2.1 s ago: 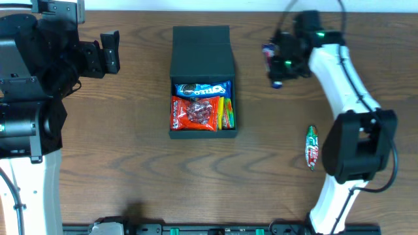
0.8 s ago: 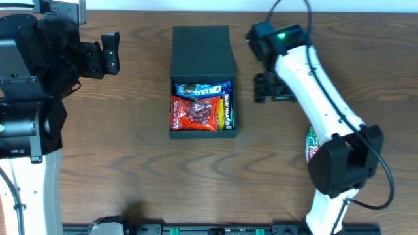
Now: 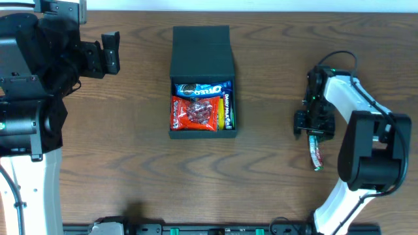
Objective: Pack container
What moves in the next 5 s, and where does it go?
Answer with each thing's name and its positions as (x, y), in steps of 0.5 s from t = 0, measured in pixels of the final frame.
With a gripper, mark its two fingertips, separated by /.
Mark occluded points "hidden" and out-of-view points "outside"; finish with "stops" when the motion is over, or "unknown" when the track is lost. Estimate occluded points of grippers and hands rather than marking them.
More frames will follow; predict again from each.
green and red candy bar: (315, 149) (309, 149) (275, 102) (243, 82) (223, 98) (223, 102) stops
left gripper: (118, 33)/(118, 69) (118, 33)/(118, 68) (118, 33)/(118, 68) (118, 34)/(118, 69) (120, 35)/(120, 70) (134, 29)/(138, 44) (154, 53)/(154, 59) (164, 59)/(162, 62) (167, 55)/(165, 59) (167, 66)/(165, 69) (171, 61)/(169, 65)
right gripper: (297, 138)/(321, 140) (303, 138)/(312, 138) (271, 93)/(280, 94) (239, 73)/(247, 74) (218, 82)/(231, 84) (231, 54)/(238, 59) (242, 58)/(246, 65) (245, 60)/(248, 67) (243, 61)/(248, 65) (240, 65)/(244, 67) (236, 70)/(239, 74)

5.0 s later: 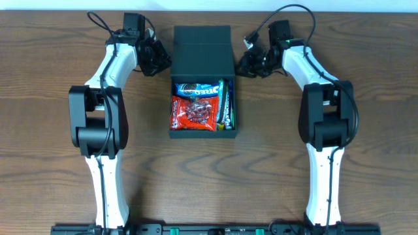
dark green box with hinged lid: (203, 83) (204, 74) (204, 70) (204, 81) (203, 101) (202, 104) stops
left gripper: (171, 61)/(169, 65) (171, 50)/(169, 54) (169, 32)/(168, 39) (166, 35)/(165, 41) (163, 51)/(163, 56) (156, 64)/(156, 68) (147, 135)/(135, 166) (156, 168)/(142, 205) (161, 176)/(146, 214) (144, 153)/(142, 187) (142, 150)/(145, 180)
right gripper: (236, 70)/(239, 74) (237, 57)/(238, 65) (241, 45)/(242, 53) (247, 46)/(248, 53) (253, 57)/(256, 61) (261, 69)/(265, 74) (275, 149)/(293, 177) (272, 188)/(291, 217) (269, 197)/(287, 225) stops

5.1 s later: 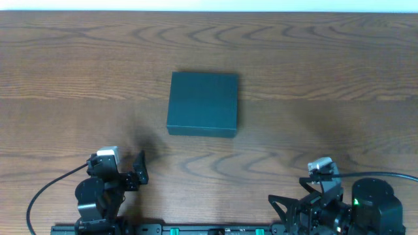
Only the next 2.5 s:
right gripper: (268, 196)/(287, 225) (268, 196)/(287, 225) (269, 190)/(286, 221) (268, 170)/(283, 205) (260, 176)/(273, 207) (258, 178)/(271, 208)

